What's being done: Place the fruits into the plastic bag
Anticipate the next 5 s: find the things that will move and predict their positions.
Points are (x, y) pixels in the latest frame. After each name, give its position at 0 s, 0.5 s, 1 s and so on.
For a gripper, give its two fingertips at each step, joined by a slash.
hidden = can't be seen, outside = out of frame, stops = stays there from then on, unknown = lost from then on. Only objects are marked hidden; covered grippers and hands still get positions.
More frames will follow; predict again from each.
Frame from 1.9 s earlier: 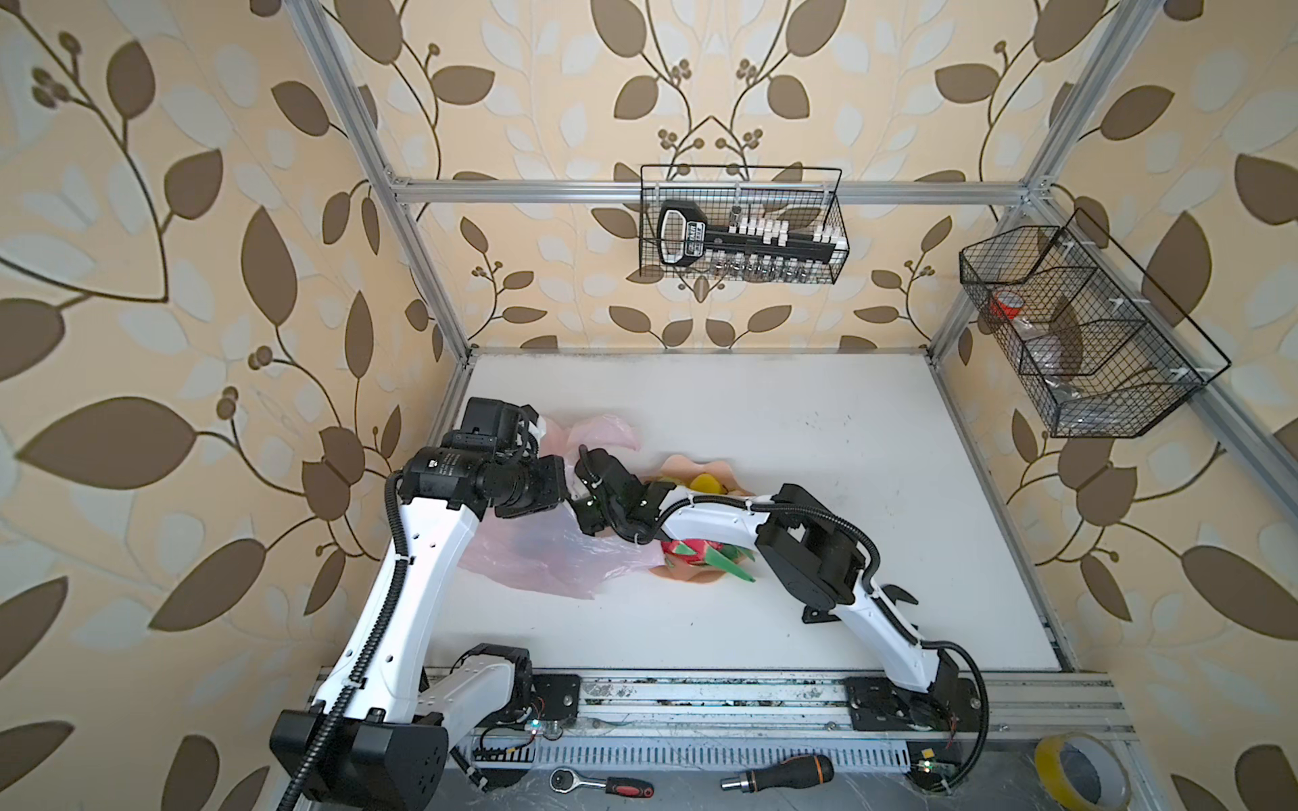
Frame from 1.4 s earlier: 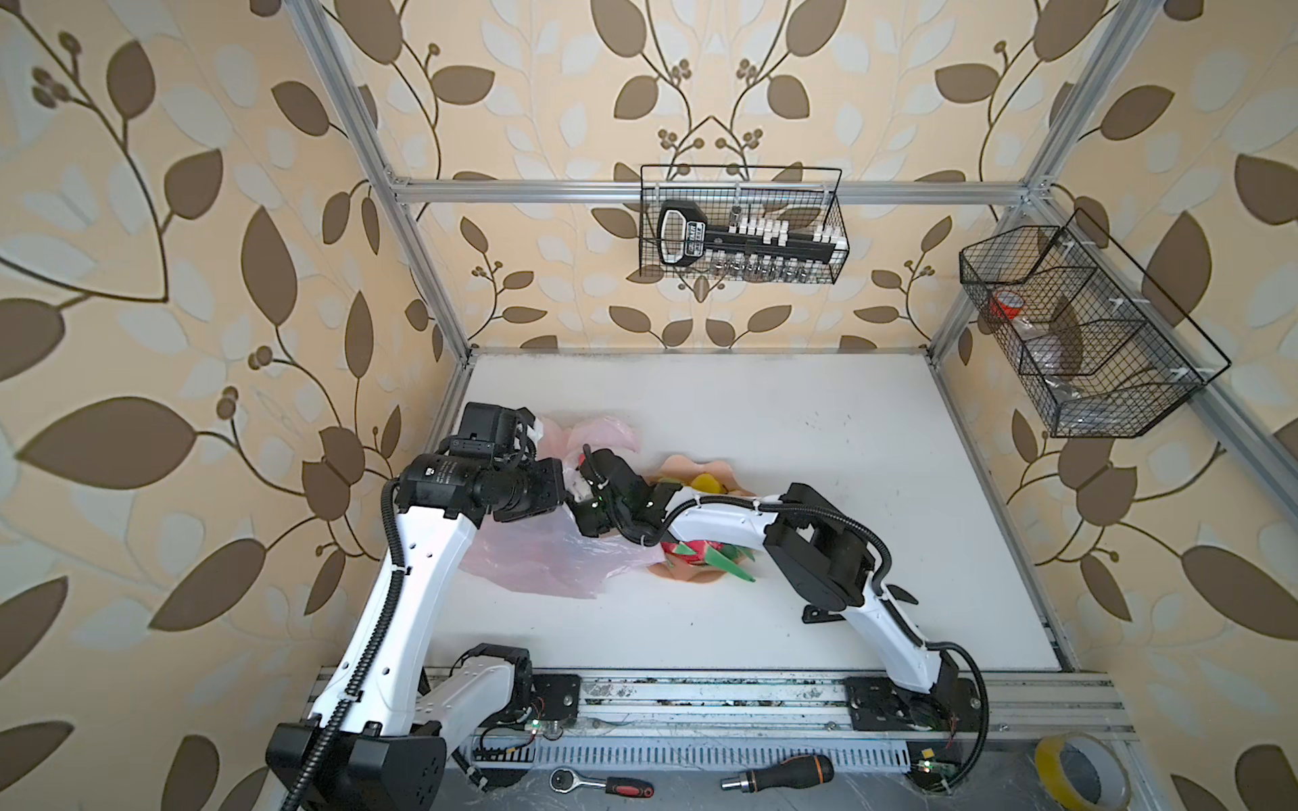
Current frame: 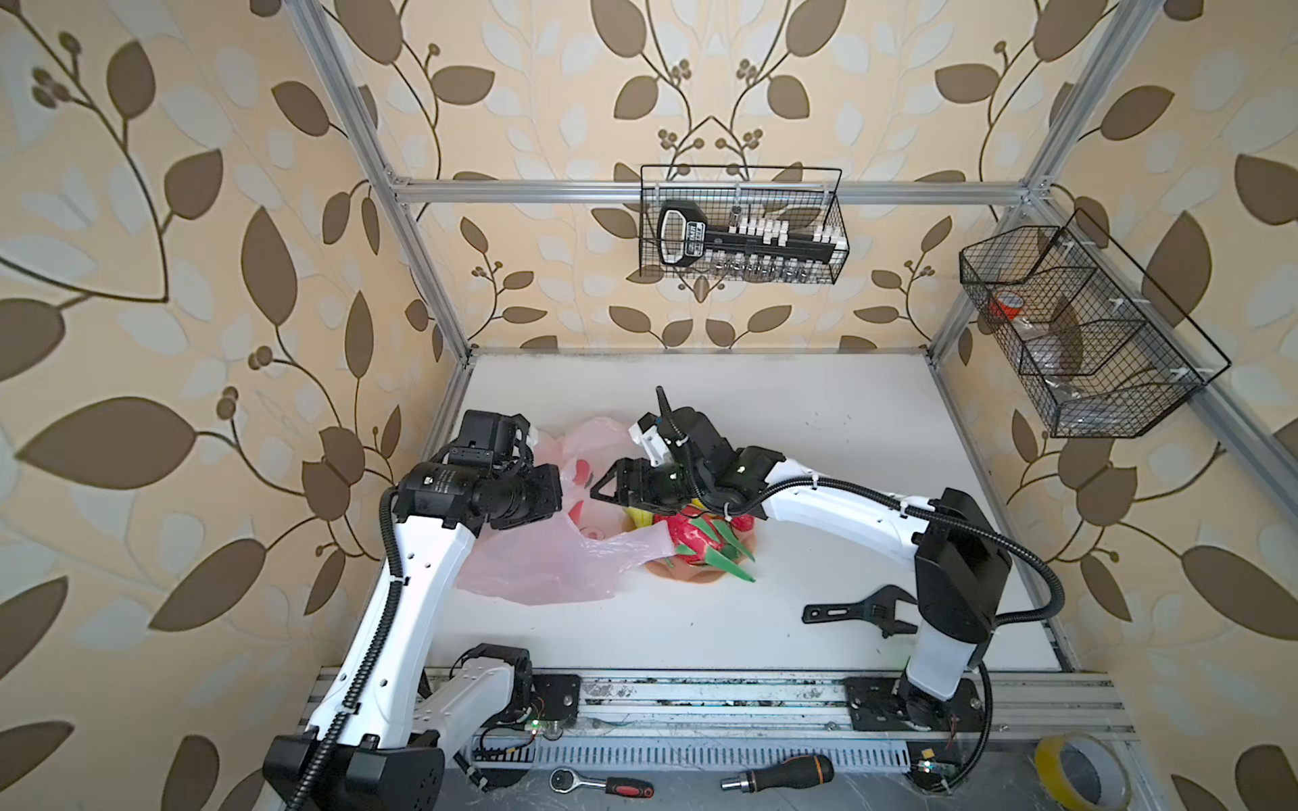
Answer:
small red fruit: (736, 511) (736, 511) (736, 513) (738, 514) (738, 518) (738, 521) (740, 515) (742, 507) (740, 503) (722, 499) (690, 493)
robot's right gripper: (592, 494)/(626, 502) (666, 469)/(705, 468) (721, 493)/(758, 480) (721, 508)/(750, 493) (718, 513)/(747, 498) (721, 517)/(743, 504) (723, 507)/(744, 496) (725, 493)/(746, 485) (729, 488)/(749, 487) (717, 484)/(733, 489) (688, 474)/(700, 483)

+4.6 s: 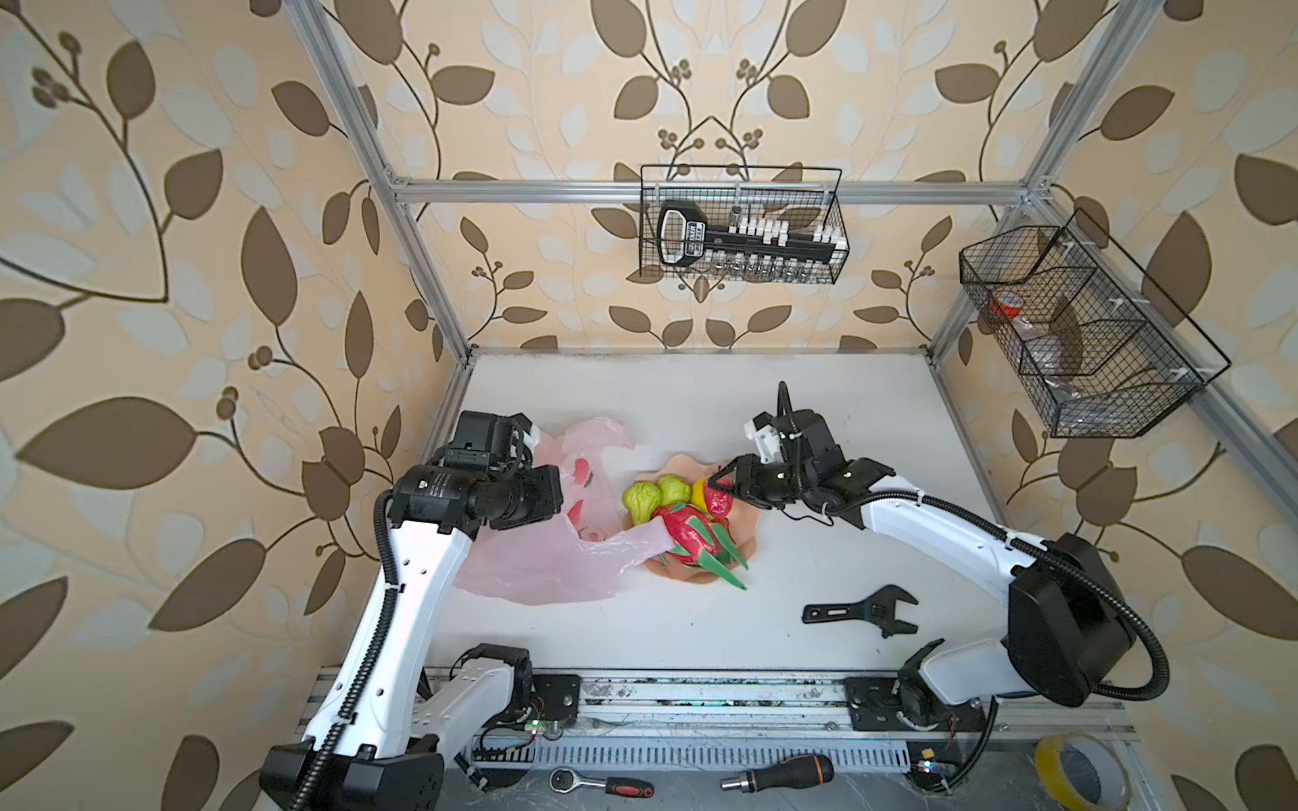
small red fruit: (718, 499) (679, 497) (621, 514) (586, 525) hidden hidden hidden hidden hidden hidden hidden
robot's right gripper: (710, 483)/(725, 489) (682, 479)/(693, 487) (608, 487)/(619, 496) (549, 530)/(561, 539) (526, 535)/(549, 553) (539, 531)/(562, 550) (557, 521)/(580, 539) (576, 520)/(603, 533) (605, 513)/(636, 515) (632, 490)/(669, 475) (625, 501)/(661, 476)

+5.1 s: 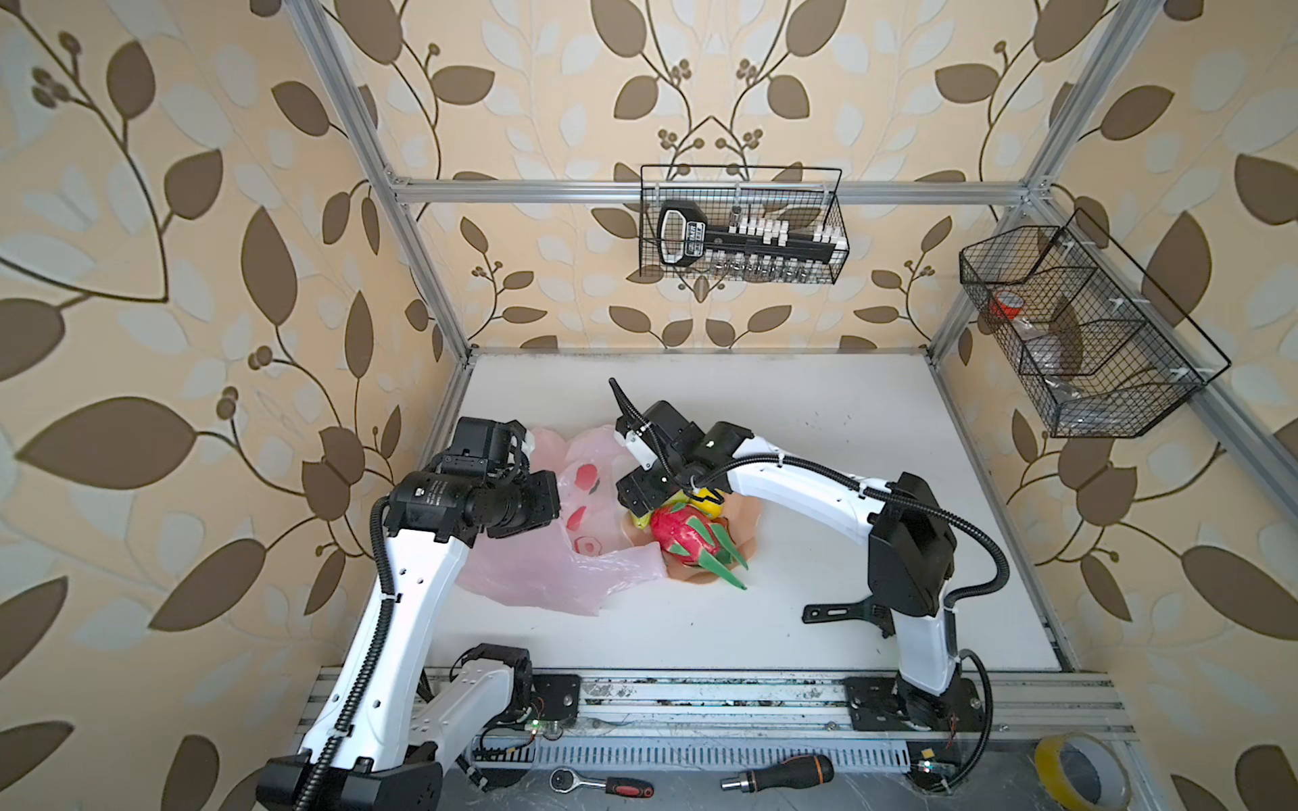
round green fruit: (641, 507) (641, 507) (643, 503) (645, 503) (661, 485) (675, 481) (667, 488) (655, 497) (636, 508) (598, 519) hidden
robot's right gripper: (621, 500)/(657, 475) (621, 507)/(654, 479) (626, 510)/(654, 484) (631, 506)/(653, 486) (641, 481)/(665, 465) (663, 481)/(688, 469) (677, 497)/(698, 495) (664, 479)/(681, 485) (626, 501)/(644, 510) (580, 513)/(597, 523) (545, 524)/(562, 537)

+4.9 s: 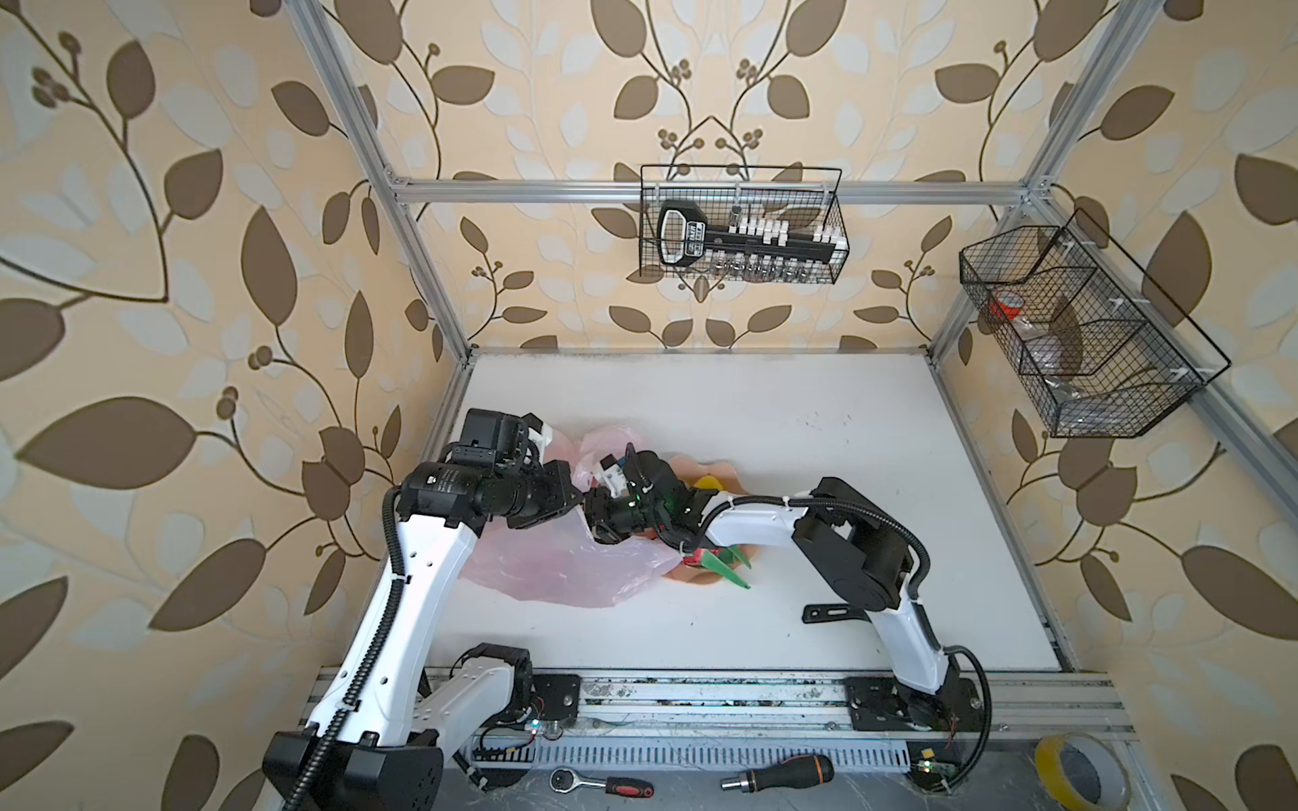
robot's right gripper: (555, 522)/(571, 535) (523, 533)/(542, 548) (521, 535)/(545, 553) (528, 535)/(552, 551) (541, 534)/(565, 551) (565, 519)/(589, 535) (576, 499)/(603, 514) (578, 471)/(603, 486) (596, 462)/(619, 479) (614, 428)/(632, 443) (604, 403)/(620, 417)

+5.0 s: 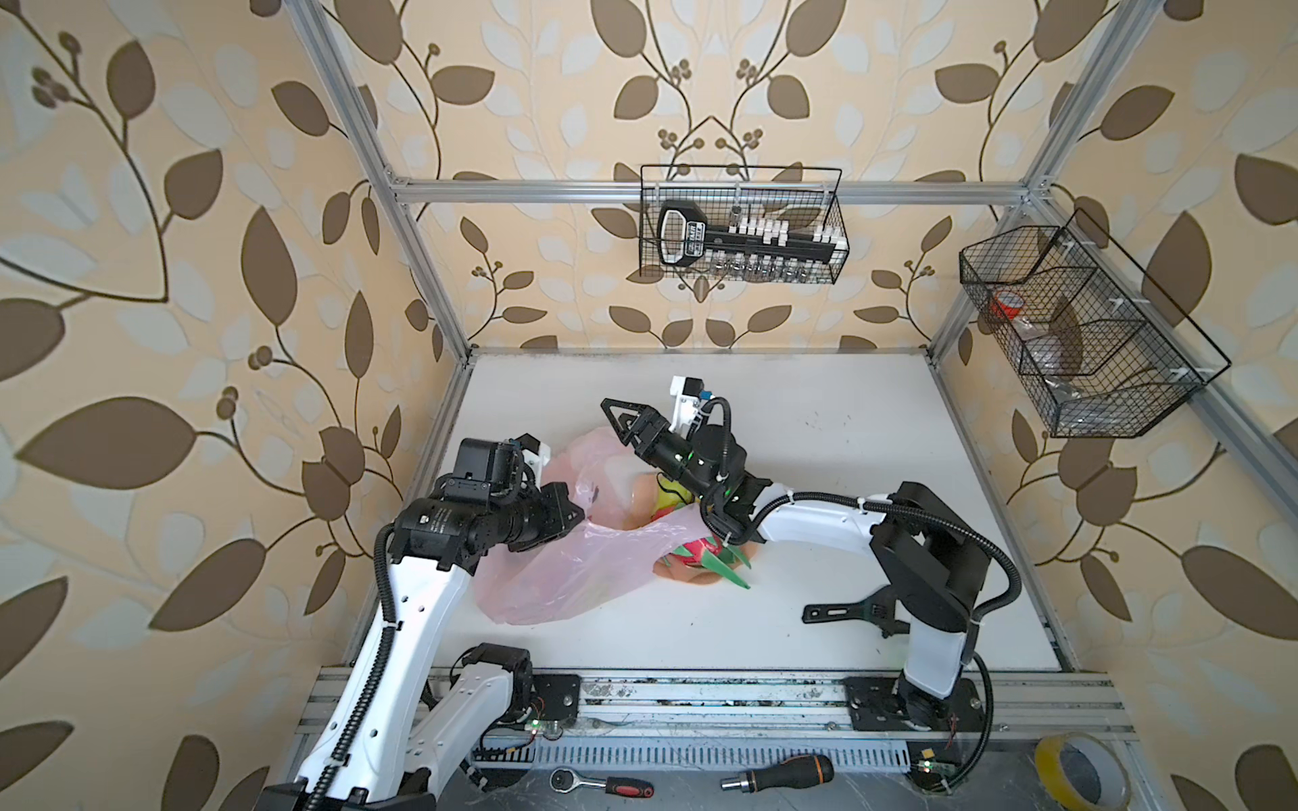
robot's right gripper: (604, 403)/(620, 417) (600, 388)/(614, 403) (657, 400)/(687, 413) (691, 454)/(732, 458) (688, 481)/(730, 477) (689, 485)/(727, 480) (692, 490)/(726, 486) (693, 491)/(723, 487) (696, 490)/(720, 488) (694, 467)/(718, 466) (700, 467)/(724, 468)

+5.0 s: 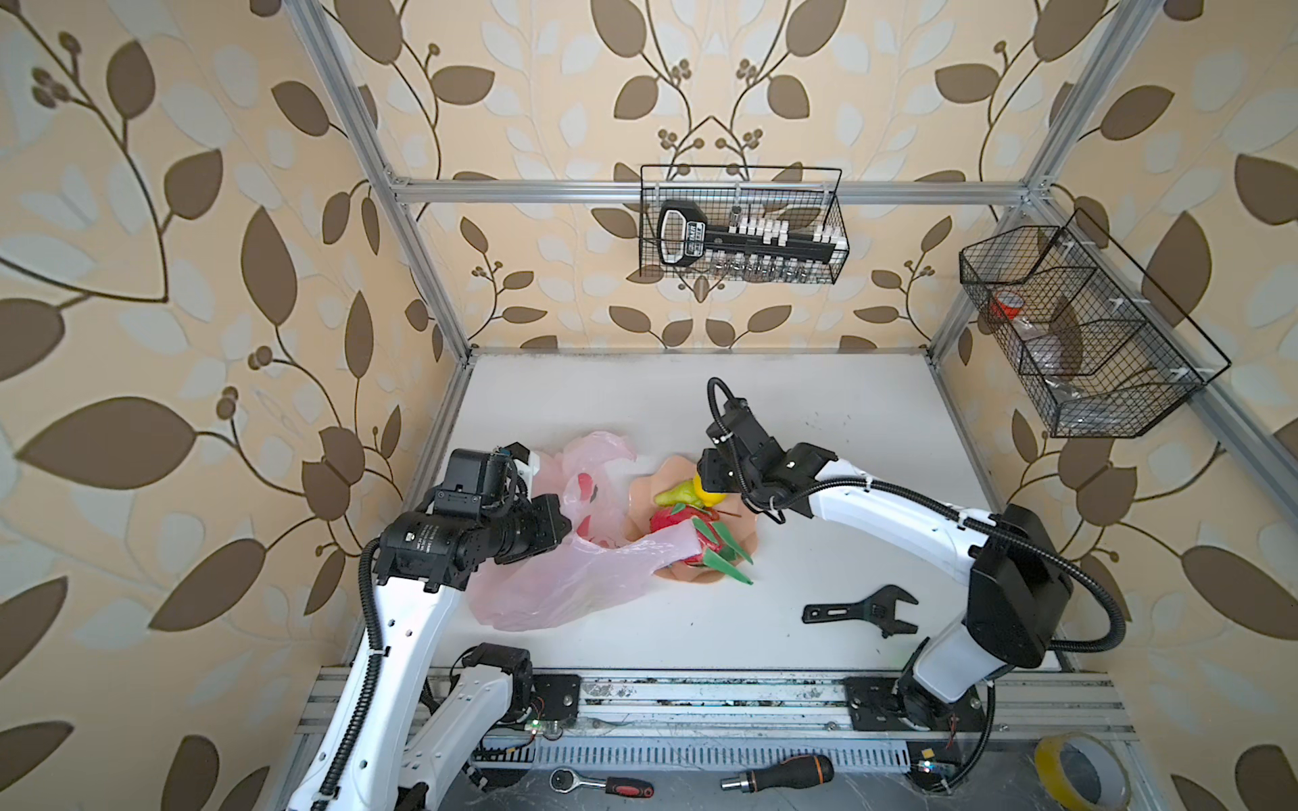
yellow lemon: (708, 489) (711, 487) (692, 475) (628, 502) (582, 522) hidden hidden hidden hidden hidden hidden
robot's right gripper: (700, 467)/(724, 468) (710, 469)/(730, 475) (694, 455)/(709, 464) (628, 484)/(643, 492) (566, 515)/(581, 523) (531, 542)/(556, 555) (536, 537)/(562, 550) (565, 505)/(595, 515) (579, 469)/(609, 481) (587, 445)/(617, 459) (637, 451)/(675, 459)

